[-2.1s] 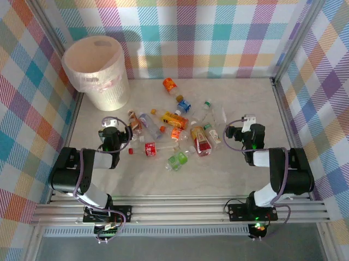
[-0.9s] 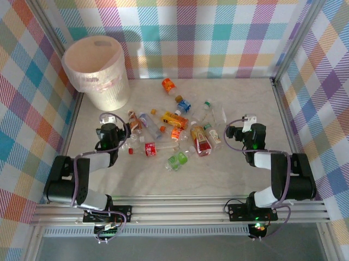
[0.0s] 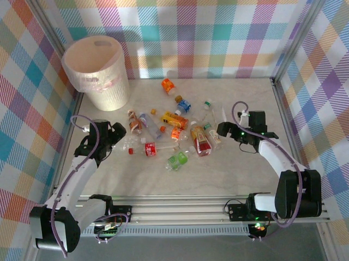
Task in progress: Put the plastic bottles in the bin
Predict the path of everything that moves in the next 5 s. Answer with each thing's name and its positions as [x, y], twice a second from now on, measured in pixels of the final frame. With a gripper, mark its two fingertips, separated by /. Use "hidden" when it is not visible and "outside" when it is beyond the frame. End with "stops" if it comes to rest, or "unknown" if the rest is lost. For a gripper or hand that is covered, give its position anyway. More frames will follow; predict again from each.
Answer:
clear bottle with green band: [213, 136] [213, 136] [213, 134] [215, 134] [208, 128] [189, 128] [177, 127] [180, 127] [157, 110] [108, 71] [88, 48]
robot's left gripper: [104, 142]/[119, 129] [112, 143]/[125, 130] [113, 145]/[126, 131] [117, 143]/[129, 128] [136, 139]/[148, 128] [159, 119]/[171, 113] [173, 127]/[185, 122] [176, 127]/[184, 124] [158, 117]/[168, 112] [101, 69]/[110, 61] [82, 47]/[88, 37]
robot's right gripper: [218, 129]/[233, 134] [212, 140]/[226, 142] [209, 139]/[222, 141] [211, 139]/[220, 140] [210, 136]/[218, 135] [186, 138]/[192, 134] [177, 134]/[183, 128] [180, 136]/[187, 129] [180, 138]/[192, 124] [193, 130]/[210, 120] [201, 128]/[220, 123]

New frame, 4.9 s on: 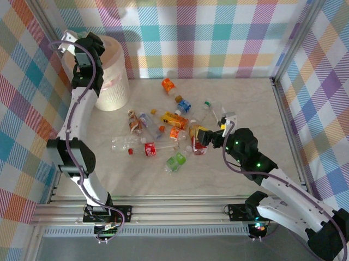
clear bottle with green band: [87, 46] [93, 54] hidden hidden hidden hidden hidden hidden hidden hidden hidden
bottle with red and gold label: [197, 138] [197, 138] [197, 138] [197, 138] [197, 138] [197, 138] [197, 137] [197, 131] [194, 129] [191, 127] [187, 123]
robot's left gripper: [82, 47]/[88, 37] [89, 56]/[92, 45] [100, 60]/[101, 49] [102, 60]/[105, 46] [98, 53]/[104, 37] [103, 47]/[112, 32] [135, 80]/[145, 68] [158, 111]/[171, 103] [176, 125]/[191, 119] [185, 124]/[198, 121] [181, 119]/[192, 117]
robot's right gripper: [200, 128]/[218, 123] [205, 129]/[224, 127] [202, 127]/[221, 126] [201, 128]/[220, 127] [200, 132]/[219, 133] [191, 144]/[208, 143] [193, 145]/[206, 144] [196, 145]/[207, 143] [191, 139]/[200, 134] [189, 141]/[197, 133] [185, 137]/[193, 129]

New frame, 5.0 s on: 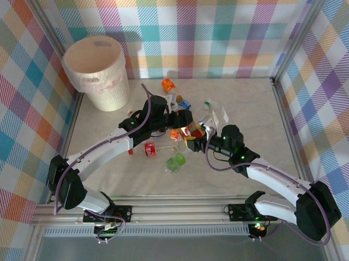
bottle with red and gold label: [187, 123] [184, 119] [147, 78] [106, 50] [87, 48] hidden hidden hidden hidden hidden hidden
robot's left gripper: [181, 119]/[192, 117] [178, 112]/[188, 110] [139, 73]/[151, 69] [91, 46]/[102, 37] [65, 41]/[75, 30] [68, 51]/[77, 40] [65, 59]/[73, 50] [62, 66]/[74, 49] [71, 63]/[84, 46] [98, 68]/[107, 52] [115, 103]/[124, 90]
robot's right gripper: [185, 137]/[193, 129] [181, 134]/[193, 122] [185, 136]/[198, 122] [189, 135]/[204, 123] [192, 133]/[208, 122] [194, 131]/[211, 122] [199, 129]/[217, 121] [197, 130]/[216, 122] [198, 128]/[216, 124] [214, 120]/[232, 123] [215, 123]/[233, 121]

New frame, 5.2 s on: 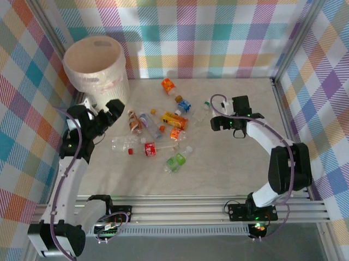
clear square bottle with white label: [219, 114] [219, 114] [219, 112] [215, 107] [193, 103] [172, 103] [167, 103] [166, 101] [155, 100] [141, 96] [118, 74]
robot's left gripper: [112, 115]/[122, 103] [108, 134]/[119, 122] [108, 136]/[120, 123] [116, 133]/[126, 121] [133, 128]/[143, 119] [152, 110]/[160, 104] [161, 100]/[164, 96] [164, 96]/[165, 94] [161, 98]/[163, 95] [132, 93]/[140, 89] [96, 61]/[107, 56]
robot's right gripper: [214, 123]/[232, 120] [215, 125]/[229, 121] [218, 123]/[227, 121] [216, 116]/[225, 116] [192, 115]/[199, 115] [173, 112]/[176, 110] [168, 114]/[170, 113] [168, 112]/[169, 111] [166, 113]/[171, 111] [179, 104]/[192, 101] [191, 107]/[207, 105]

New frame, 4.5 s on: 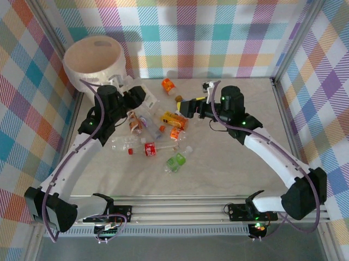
clear square bottle with white label: [143, 98] [120, 75] [97, 53] [91, 48] [97, 56] [103, 61] [106, 64] stops
robot's left gripper: [134, 94]/[142, 90] [97, 63]/[108, 58] [82, 38]/[92, 32] [81, 54]/[86, 46] [88, 60]/[91, 49] [93, 61]/[95, 45] [95, 53]/[100, 34] [112, 76]/[122, 61] [112, 139]/[122, 121] [115, 154]/[118, 134] [118, 154]/[118, 135]
robot's right gripper: [178, 104]/[191, 101] [190, 107]/[206, 105] [200, 105]/[216, 106] [202, 105]/[218, 107] [202, 106]/[218, 107] [201, 107]/[218, 108] [201, 107]/[217, 109] [200, 107]/[216, 110] [198, 108]/[214, 110] [196, 111]/[211, 112] [195, 113]/[211, 114]

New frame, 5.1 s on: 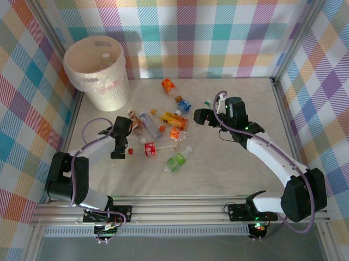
clear unlabelled bottle with white cap: [128, 143] [127, 141] [127, 139] [119, 117] [111, 96] [102, 65] [93, 47] [89, 51] hidden hidden hidden
robot's left gripper: [118, 153]/[118, 135] [119, 150]/[118, 137] [117, 144]/[117, 134] [103, 135]/[105, 123] [98, 102]/[104, 92] [87, 61]/[95, 51] [77, 45]/[83, 34] [78, 49]/[86, 41] [86, 55]/[98, 51] [93, 62]/[105, 61] [95, 66]/[111, 66]

